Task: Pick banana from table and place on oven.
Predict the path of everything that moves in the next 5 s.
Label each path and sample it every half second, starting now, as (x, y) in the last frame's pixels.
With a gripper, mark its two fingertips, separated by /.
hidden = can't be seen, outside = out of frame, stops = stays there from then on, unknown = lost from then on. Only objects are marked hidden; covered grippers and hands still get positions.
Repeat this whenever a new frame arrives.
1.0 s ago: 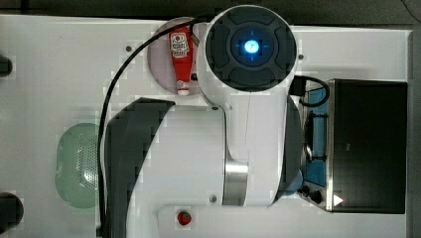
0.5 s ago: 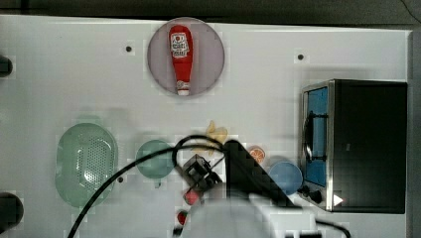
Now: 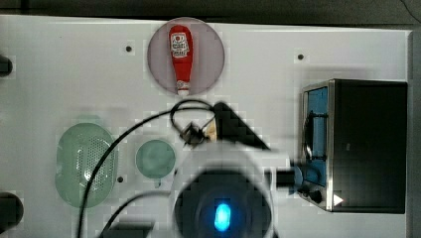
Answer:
peeled toy banana: (210, 139) (210, 139) (210, 139) (210, 139) hidden hidden hidden (305, 120) (353, 133) hidden hidden
gripper: (233, 174)/(201, 139) (230, 156)/(210, 132) (229, 156)/(210, 134) (218, 145)/(201, 126) (207, 147)/(197, 138) (207, 154)/(200, 147) (214, 127)/(203, 116) (264, 128)/(254, 114) (363, 147)/(355, 133) (396, 166)/(385, 153) (392, 154)/(364, 129)

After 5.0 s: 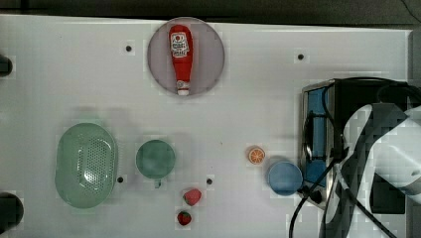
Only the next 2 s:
gripper: (393, 155)/(366, 130) (370, 158)/(340, 132) (295, 142)/(264, 103) (215, 164)/(184, 122) (231, 167)/(207, 126)

